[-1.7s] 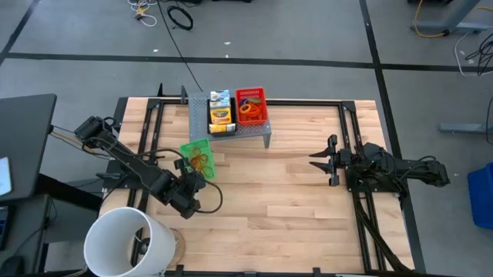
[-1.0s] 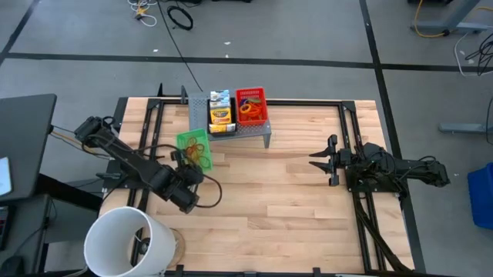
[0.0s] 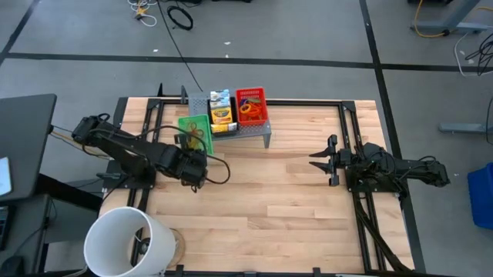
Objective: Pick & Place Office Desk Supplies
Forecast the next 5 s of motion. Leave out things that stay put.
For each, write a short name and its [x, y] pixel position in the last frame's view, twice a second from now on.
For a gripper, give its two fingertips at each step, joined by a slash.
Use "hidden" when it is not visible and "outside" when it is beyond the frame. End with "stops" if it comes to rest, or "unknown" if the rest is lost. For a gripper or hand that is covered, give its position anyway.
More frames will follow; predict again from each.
green basket with rubber bands: [195, 136] [194, 134] [194, 131] [194, 126] [194, 122] [194, 119] stops
robot's left gripper: [195, 155]/[195, 155] [194, 152]/[195, 153] [193, 148]/[194, 152] [193, 139]/[194, 146] [195, 133]/[197, 140] [198, 129]/[200, 136] [198, 126]/[200, 135] [201, 129]/[202, 139] [205, 133]/[206, 143] [214, 145]/[216, 159] [213, 178]/[207, 192]

